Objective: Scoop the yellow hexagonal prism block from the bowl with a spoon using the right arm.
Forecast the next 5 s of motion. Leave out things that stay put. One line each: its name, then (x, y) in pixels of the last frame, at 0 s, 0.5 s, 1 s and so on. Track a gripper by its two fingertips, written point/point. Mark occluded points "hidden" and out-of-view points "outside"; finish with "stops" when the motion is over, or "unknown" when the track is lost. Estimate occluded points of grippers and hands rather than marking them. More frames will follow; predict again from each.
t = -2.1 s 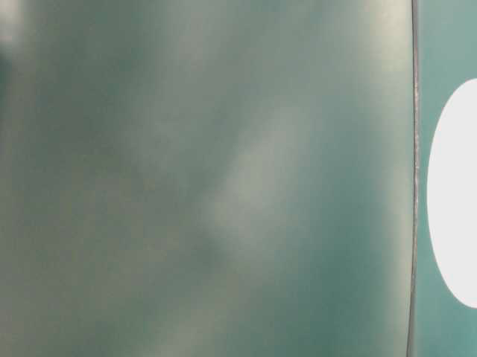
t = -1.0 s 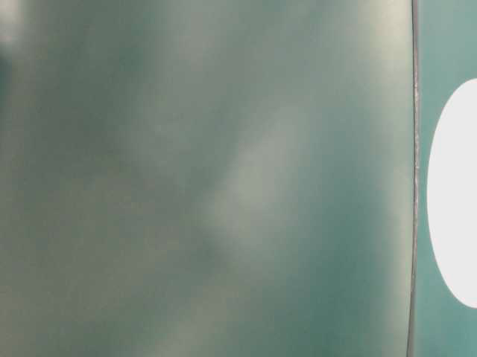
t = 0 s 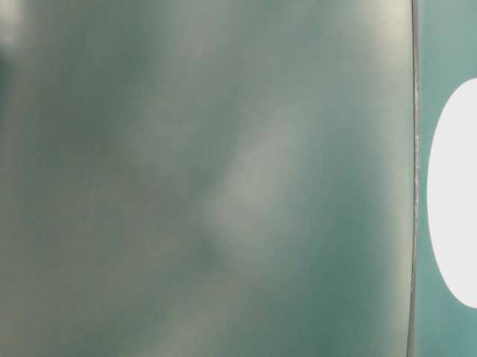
red plastic spoon: hidden hidden hidden hidden hidden hidden hidden hidden (452, 33) (417, 69) (391, 102)
robot's right gripper: outside outside outside outside outside outside outside outside outside (366, 19)/(367, 33) (353, 63)/(360, 69)

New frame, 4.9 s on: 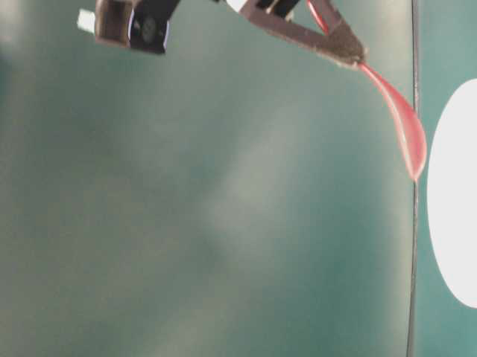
red plastic spoon: (389, 99) (399, 114) (412, 123) (428, 121) (443, 111) (454, 116) (460, 129) (457, 151) (455, 172) (450, 195) (443, 205)
robot's right gripper: (349, 55)/(356, 61) (352, 99)/(361, 101) (358, 93)/(360, 90) (375, 91)/(373, 90) (408, 89)/(401, 87) (433, 96)/(424, 93) (438, 120)/(428, 115) (437, 152)/(427, 144) (429, 178)/(420, 167) (418, 193)/(410, 181) (408, 205)/(400, 194)

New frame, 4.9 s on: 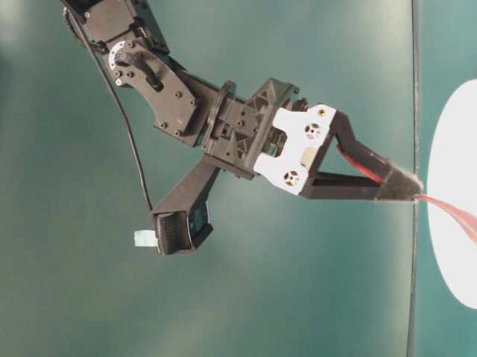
red plastic spoon: (443, 208) (441, 194) (422, 185) (372, 158) (390, 89) (423, 94) (449, 101) (464, 118) (469, 151) (467, 179) (444, 196)
robot's right gripper: (408, 205)/(400, 193) (406, 187)/(398, 176) (388, 168)/(382, 160) (328, 135)/(329, 131) (336, 72)/(339, 68) (373, 80)/(372, 74) (413, 94)/(407, 86) (451, 121)/(441, 111) (449, 155)/(439, 142) (450, 177)/(440, 162) (417, 192)/(411, 177)

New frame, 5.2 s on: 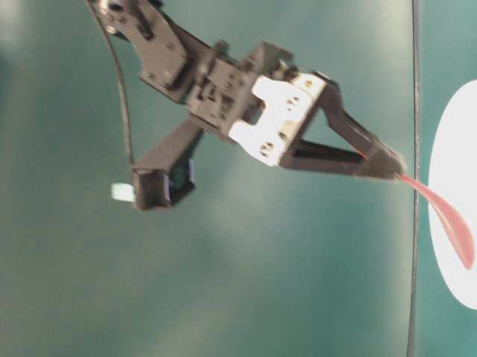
red plastic spoon: (432, 199) (415, 132) (441, 110) (462, 116) (472, 123) (471, 147) (466, 157) (462, 167) (455, 176) (402, 180) (346, 177)
yellow hexagonal block: hidden hidden hidden hidden hidden hidden hidden hidden (473, 241) (405, 233) (342, 221)
robot's right gripper: (388, 183)/(385, 169) (364, 114)/(363, 107) (392, 96)/(387, 90) (434, 118)/(424, 109) (458, 127)/(445, 118) (456, 151)/(443, 140) (438, 182)/(428, 167) (450, 176)/(439, 163) (430, 158)/(423, 148) (377, 143)/(377, 138) (315, 127)/(319, 126)

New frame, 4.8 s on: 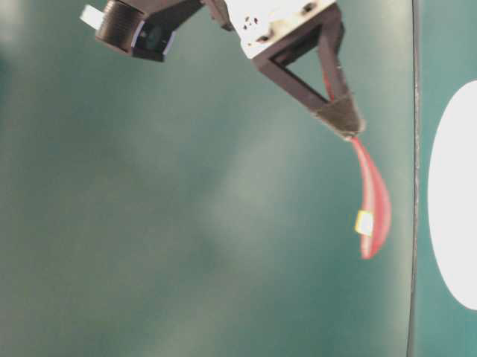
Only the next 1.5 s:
red plastic spoon: (369, 178) (316, 175) (301, 174) (296, 175)
yellow hexagonal block: (366, 223) (310, 218) (295, 216) (289, 216)
robot's right gripper: (348, 131)/(351, 128) (282, 125)/(289, 123) (272, 128)/(280, 126) (268, 130)/(277, 127)

